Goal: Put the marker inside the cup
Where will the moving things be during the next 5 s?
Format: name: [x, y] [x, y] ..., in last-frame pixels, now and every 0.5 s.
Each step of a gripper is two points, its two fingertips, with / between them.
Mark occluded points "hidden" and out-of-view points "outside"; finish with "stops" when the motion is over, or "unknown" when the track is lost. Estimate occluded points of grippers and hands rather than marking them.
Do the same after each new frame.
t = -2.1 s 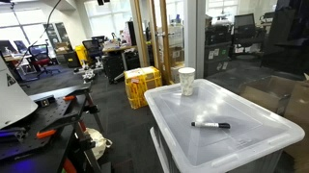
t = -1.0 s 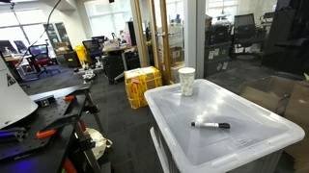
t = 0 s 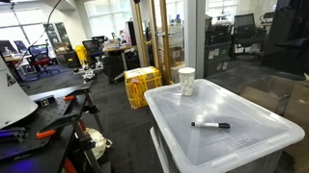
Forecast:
gripper: outside/[139, 2] outside/[150, 3] outside/[163, 7] [178, 13]/[174, 20] [188, 28]/[182, 32] [190, 48]/[185, 46] [190, 64]/[186, 58] [185, 69]/[182, 61] [185, 78]/[183, 68] [194, 94]/[190, 82] [203, 105]/[197, 92]

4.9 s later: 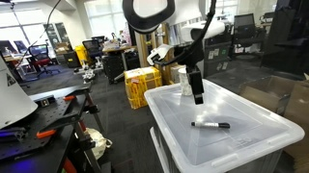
gripper: [200, 103]/[195, 90] [206, 112]/[200, 98] [208, 118]/[202, 104] [210, 122]/[204, 108] [213, 126]/[206, 111] [214, 130]/[207, 115] [216, 133]/[209, 117] [217, 133]/[210, 119] [217, 132]/[212, 123] [216, 129]/[215, 126] [215, 128]/[214, 125]

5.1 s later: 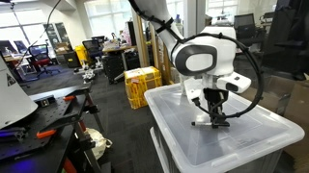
black and white marker: [211, 124] [215, 119] [219, 114] [222, 110] [226, 104] [228, 97] [232, 92] [235, 88] [237, 84] [241, 81] [241, 82]
gripper: [216, 128]/[214, 124] [220, 123]/[218, 120] [225, 117]/[222, 115] [228, 113]/[225, 110] [232, 105]/[230, 103] [235, 96]/[233, 95] [240, 90]/[237, 90] [241, 87]/[239, 88] [244, 81]/[242, 82] [247, 78]/[245, 78] [247, 79]/[246, 79]

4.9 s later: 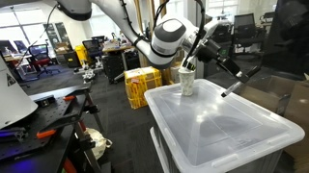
black and white marker: [241, 82] [241, 82] [237, 76] [234, 67] [231, 62] [225, 56] [220, 50] [215, 46] [212, 46] [208, 46] [207, 47]
gripper: [247, 79]/[246, 79] [247, 79]/[245, 79] [243, 73]/[241, 74] [240, 63]/[238, 63] [235, 58]/[234, 59] [230, 48]/[229, 49] [224, 43]/[223, 45] [219, 41]/[218, 42] [214, 41]/[213, 43] [211, 42]/[210, 44] [210, 45]/[209, 47]

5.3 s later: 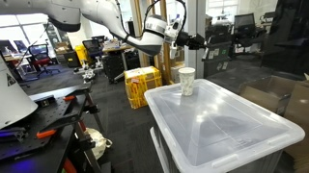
black and white marker: [207, 48] [206, 49] [204, 50] [201, 52] [198, 53] [195, 54] [193, 55] [193, 56] [192, 57] [191, 57] [191, 60]
gripper: [210, 45]/[208, 47] [208, 46]/[207, 47] [207, 48]/[206, 49] [203, 49]/[201, 50] [199, 49]/[198, 50] [197, 51]/[196, 52] [195, 52]/[194, 53] [195, 53]/[194, 54] [194, 53]/[194, 54] stops

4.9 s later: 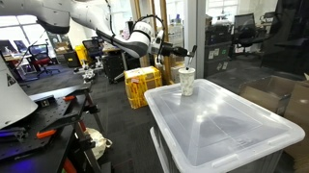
black and white marker: [191, 58] [187, 76] [186, 82] stops
gripper: [193, 55]/[193, 55] [193, 54]/[191, 56] [192, 53]/[190, 56] [194, 50]/[192, 53] [196, 46]/[194, 49] [198, 44]/[195, 47] [198, 43]/[194, 44] [200, 41]/[195, 42] [196, 43]/[192, 42] [195, 43]/[191, 43] [193, 42]/[189, 42]

